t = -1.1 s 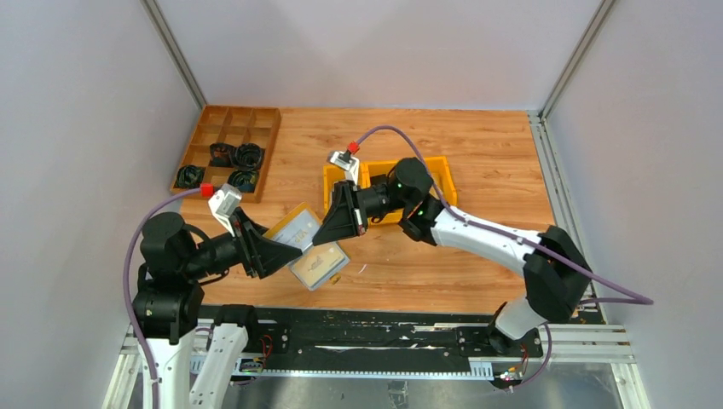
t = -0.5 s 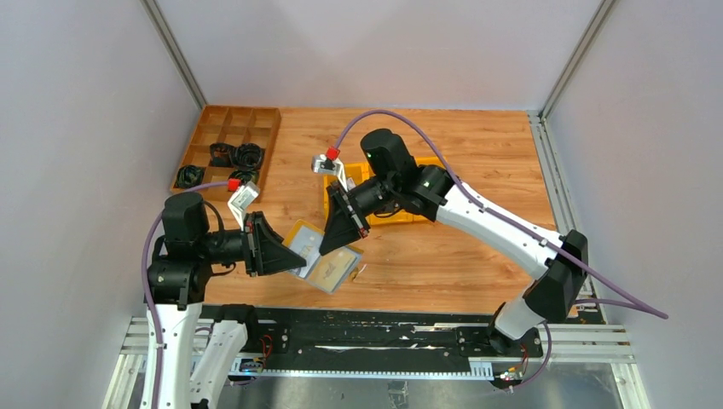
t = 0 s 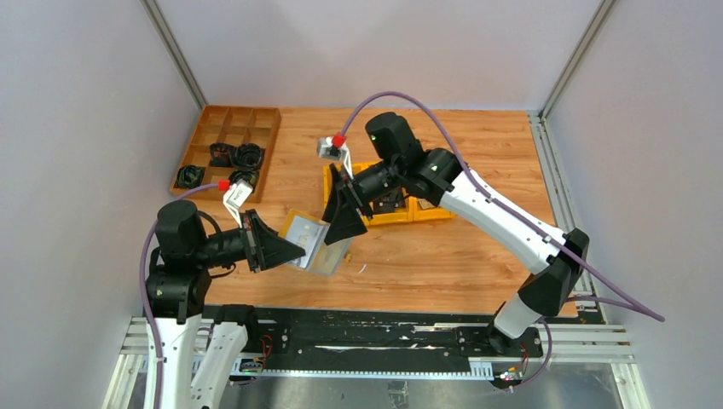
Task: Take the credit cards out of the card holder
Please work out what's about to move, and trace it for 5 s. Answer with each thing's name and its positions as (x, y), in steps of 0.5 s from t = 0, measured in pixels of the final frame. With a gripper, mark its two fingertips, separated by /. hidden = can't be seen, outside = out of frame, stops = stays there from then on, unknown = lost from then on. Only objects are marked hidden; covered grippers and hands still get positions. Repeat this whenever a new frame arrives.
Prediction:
yellow card holder with clear sleeves: (315, 243) (305, 221) (306, 214) (307, 213) (306, 218) (305, 220) (304, 218) (302, 217) (297, 212) (296, 214) (302, 223)
light grey credit card: (303, 241) (294, 218) (297, 212) (297, 211) (294, 215) (299, 219) (305, 221) (313, 222) (343, 210) (381, 179) (346, 198)
robot's left gripper: (305, 248)/(305, 248) (299, 226)/(299, 226) (301, 218)/(301, 218) (303, 218)/(303, 218) (301, 222)/(303, 224) (304, 225)/(304, 226) (302, 223)/(302, 223) (300, 221)/(300, 222) (294, 214)/(294, 214) (293, 218)/(293, 218) (295, 227)/(295, 227)
robot's right gripper: (325, 240)/(322, 224) (335, 210)/(340, 193) (319, 217)/(320, 212) (309, 222)/(309, 220) (301, 223)/(301, 223) (307, 228)/(307, 228) (316, 232)/(314, 231) (311, 224)/(311, 224) (355, 209)/(355, 209) (383, 182)/(383, 182) (345, 191)/(345, 191)

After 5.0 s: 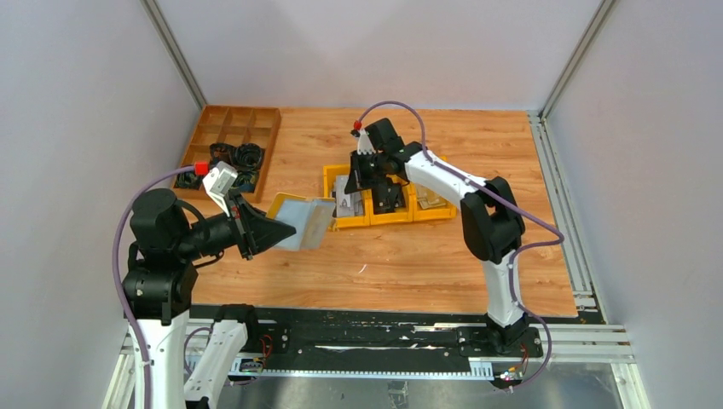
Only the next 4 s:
yellow card holder with clear sleeves: (302, 223) (308, 231) (329, 246) (331, 252) (322, 249) stops
robot's left gripper: (295, 226)/(295, 226) (298, 235)/(298, 235) (319, 247)/(319, 247) (333, 254)/(333, 255) (314, 228)/(329, 251) (268, 205)/(293, 216) (258, 199)/(286, 203) (251, 197)/(281, 200) (250, 193)/(281, 196)
robot's right gripper: (345, 191)/(345, 191) (336, 188)/(347, 186) (350, 157)/(366, 151) (399, 189)/(418, 188) (421, 190)/(447, 190) (488, 220)/(519, 231) (502, 219)/(531, 232) (481, 208)/(512, 212) (480, 206)/(512, 209)

